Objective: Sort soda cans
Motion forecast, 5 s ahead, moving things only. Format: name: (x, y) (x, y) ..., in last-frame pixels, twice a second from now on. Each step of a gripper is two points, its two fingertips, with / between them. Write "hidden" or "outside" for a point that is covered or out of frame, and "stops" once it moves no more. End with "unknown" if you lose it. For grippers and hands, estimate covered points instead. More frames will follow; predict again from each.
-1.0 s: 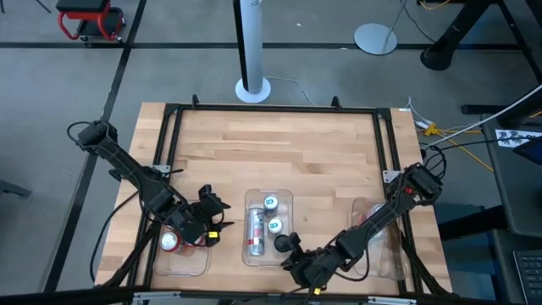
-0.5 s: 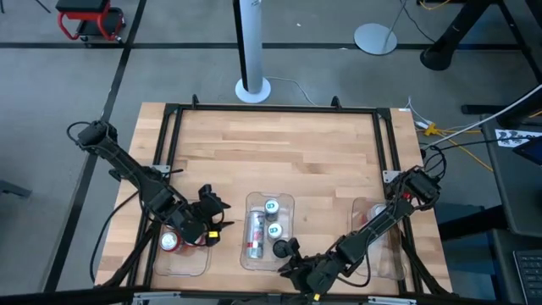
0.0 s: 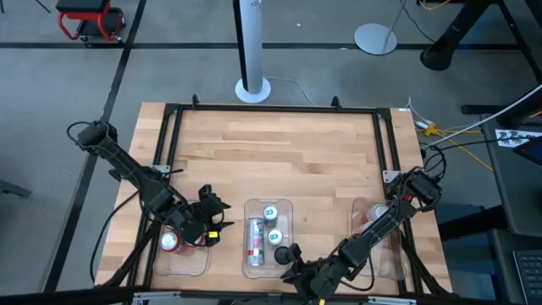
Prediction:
robot's left gripper: (232, 207)/(234, 222) (232, 207)/(234, 222) (232, 207)/(234, 222) (236, 192)/(238, 203) (229, 175)/(229, 176) (218, 173)/(218, 174) (215, 185)/(215, 187) (211, 182)/(211, 183) stops
robot's right gripper: (284, 282)/(283, 279) (281, 280)/(279, 276) (286, 287)/(279, 277) (291, 234)/(285, 227) (298, 188)/(298, 188) (327, 183)/(327, 182) (329, 187)/(329, 187) (338, 183)/(338, 183) stops

